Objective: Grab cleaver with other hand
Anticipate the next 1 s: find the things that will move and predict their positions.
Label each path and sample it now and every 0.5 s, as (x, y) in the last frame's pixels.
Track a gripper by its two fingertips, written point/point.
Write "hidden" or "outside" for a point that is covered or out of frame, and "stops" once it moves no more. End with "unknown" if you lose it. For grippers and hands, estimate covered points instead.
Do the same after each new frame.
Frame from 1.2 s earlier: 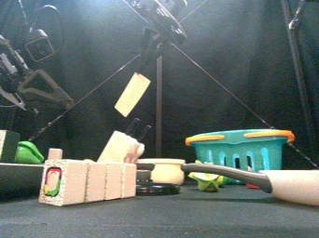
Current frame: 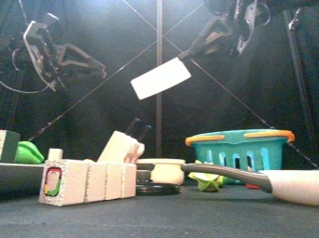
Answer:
toy cleaver with black handle: (166, 76) (172, 70) (175, 73)
left gripper: (105, 68)/(104, 78) (133, 66)/(134, 79) (152, 79)/(151, 78)
right gripper: (190, 54)/(192, 56) (199, 54)/(201, 56) (200, 56)/(202, 58)

